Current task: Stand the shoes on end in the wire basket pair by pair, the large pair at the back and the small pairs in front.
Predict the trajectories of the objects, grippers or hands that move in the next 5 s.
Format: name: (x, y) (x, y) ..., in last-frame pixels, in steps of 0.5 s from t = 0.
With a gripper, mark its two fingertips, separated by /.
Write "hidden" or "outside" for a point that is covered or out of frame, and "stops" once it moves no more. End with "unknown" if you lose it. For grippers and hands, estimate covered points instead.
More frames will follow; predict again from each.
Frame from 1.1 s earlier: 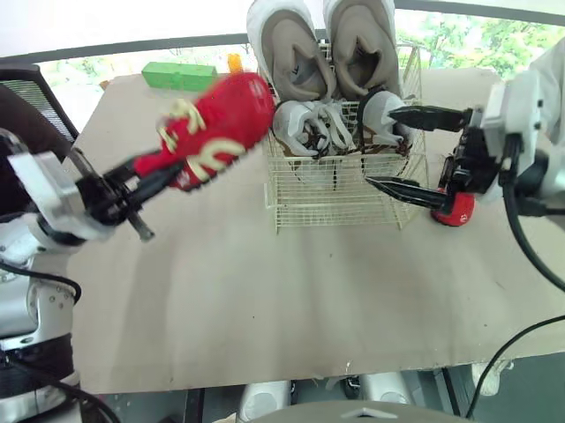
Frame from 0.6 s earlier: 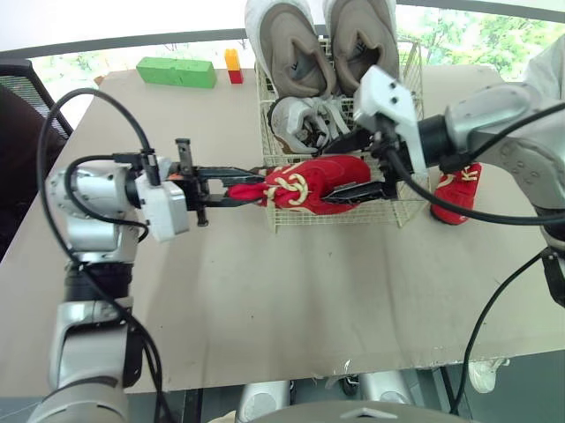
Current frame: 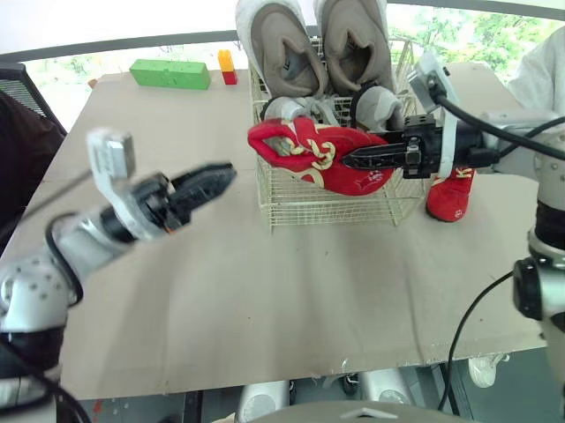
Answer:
small red shoe with yellow laces: (321, 156) (305, 155) (278, 101) (296, 180) (291, 173) stops
small red shoe with yellow laces: (454, 186) (454, 186) (454, 186) (454, 186) (454, 186) (454, 186) (483, 173) (461, 83) (410, 106) (380, 147) (354, 182)
left gripper: (237, 174)/(231, 164) (304, 172)/(296, 167) (279, 130)/(268, 120) (284, 201)/(282, 172) (242, 122)/(249, 106) (338, 274)/(329, 235) (345, 256)/(336, 220) (345, 244)/(337, 213) (322, 233)/(310, 205) (313, 237)/(300, 211) (302, 244)/(288, 221)
right gripper: (341, 160)/(348, 137) (320, 166)/(328, 148) (371, 218)/(394, 176) (391, 221)/(418, 182) (451, 196)/(486, 178) (448, 182)/(453, 177) (494, 171)/(501, 165) (471, 92)/(485, 86) (420, 121)/(434, 115) (405, 177)/(429, 163) (393, 227)/(424, 204)

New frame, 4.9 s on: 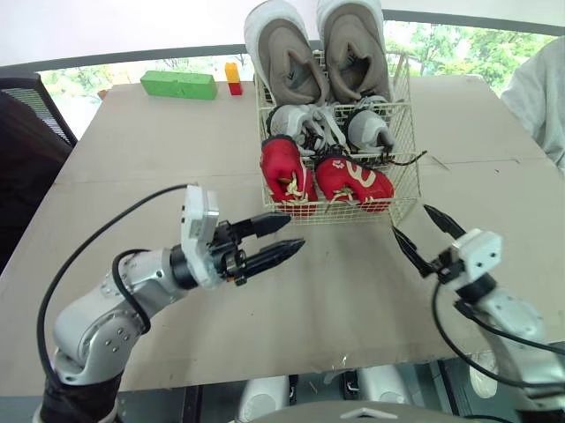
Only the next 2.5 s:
small red shoe with yellow laces: (354, 182) (355, 182) (357, 182) (355, 182) (360, 176) (406, 174)
left gripper: (305, 241)/(291, 217) (285, 260)/(273, 237) (287, 257)/(275, 231) (294, 256)/(279, 229) (303, 253)/(288, 226) (307, 255)/(293, 228)
right gripper: (392, 226)/(424, 205) (388, 219)/(414, 188) (350, 197)/(376, 166) (344, 195)/(365, 169) (368, 169)/(376, 162) (418, 185)/(426, 178)

